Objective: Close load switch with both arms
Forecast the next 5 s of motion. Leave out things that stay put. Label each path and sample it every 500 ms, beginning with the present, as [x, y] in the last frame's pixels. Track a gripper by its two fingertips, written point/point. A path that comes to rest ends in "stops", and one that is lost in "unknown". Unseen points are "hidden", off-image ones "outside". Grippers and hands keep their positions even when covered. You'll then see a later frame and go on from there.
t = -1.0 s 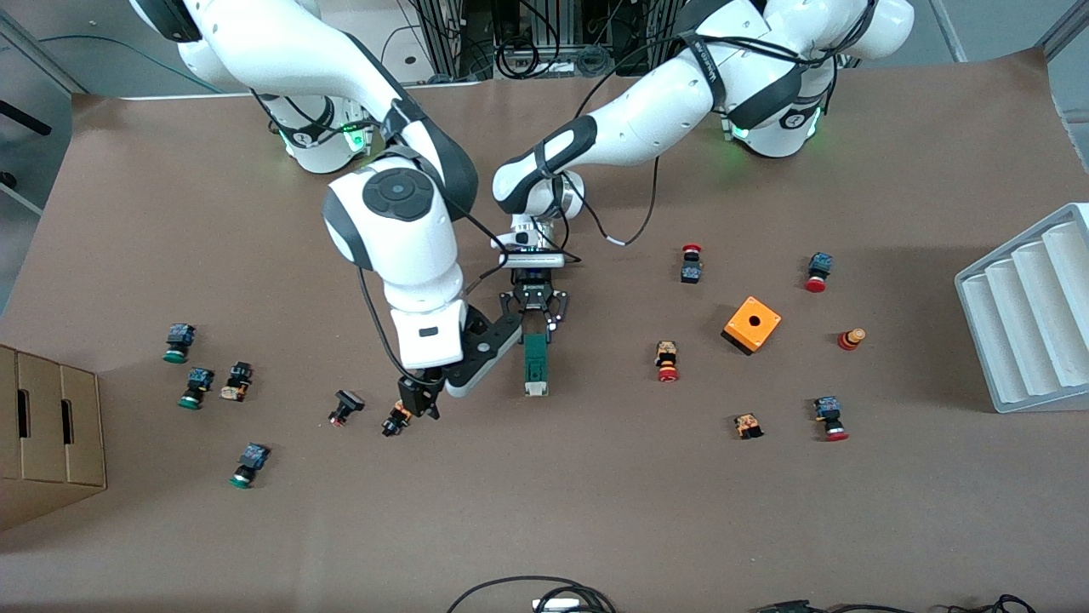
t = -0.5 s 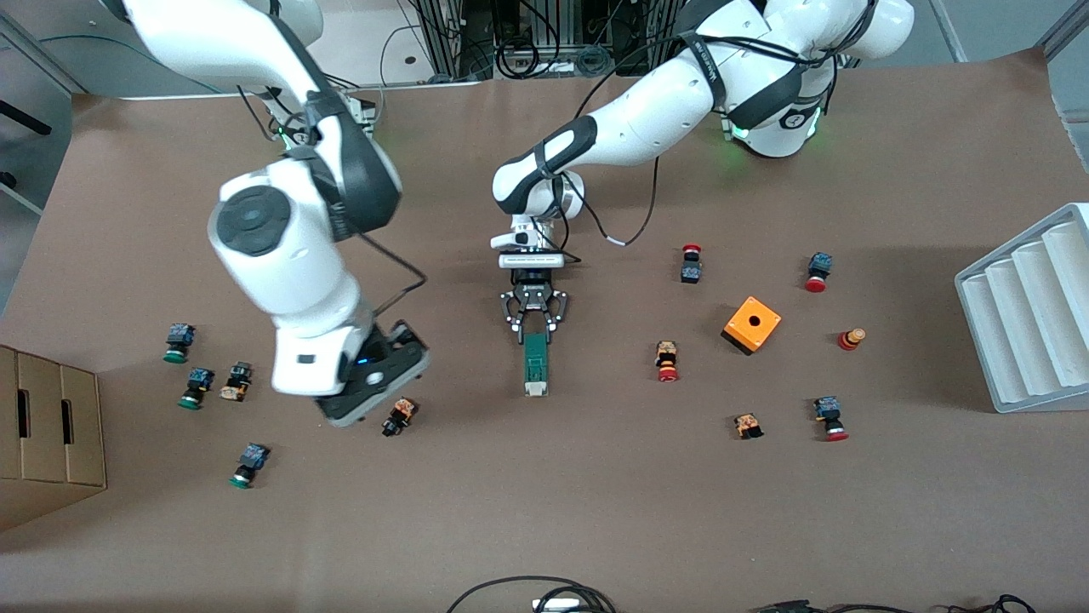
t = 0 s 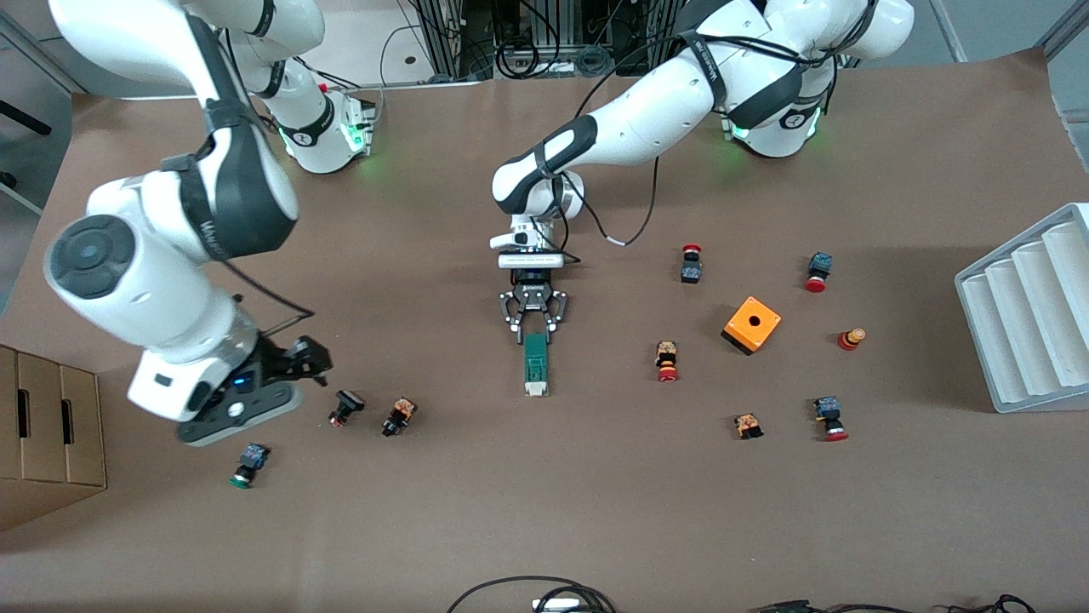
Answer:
robot's left gripper: [520, 345]/[546, 345] [512, 339]/[554, 338] [514, 333]/[557, 327] [511, 322]/[553, 318] [523, 317]/[566, 319] [553, 324]/[605, 335] [631, 340]/[693, 361] [755, 343]/[824, 361] [817, 337]/[890, 348] [863, 306]/[934, 312] [883, 279]/[953, 282]
robot's right gripper: [261, 407]/[321, 382] [152, 393]/[215, 381] [121, 359]/[185, 349] [124, 345]/[188, 332] [120, 345]/[185, 329] [123, 345]/[189, 329] [124, 348]/[188, 333] [110, 348]/[174, 335] [100, 346]/[165, 333] stops

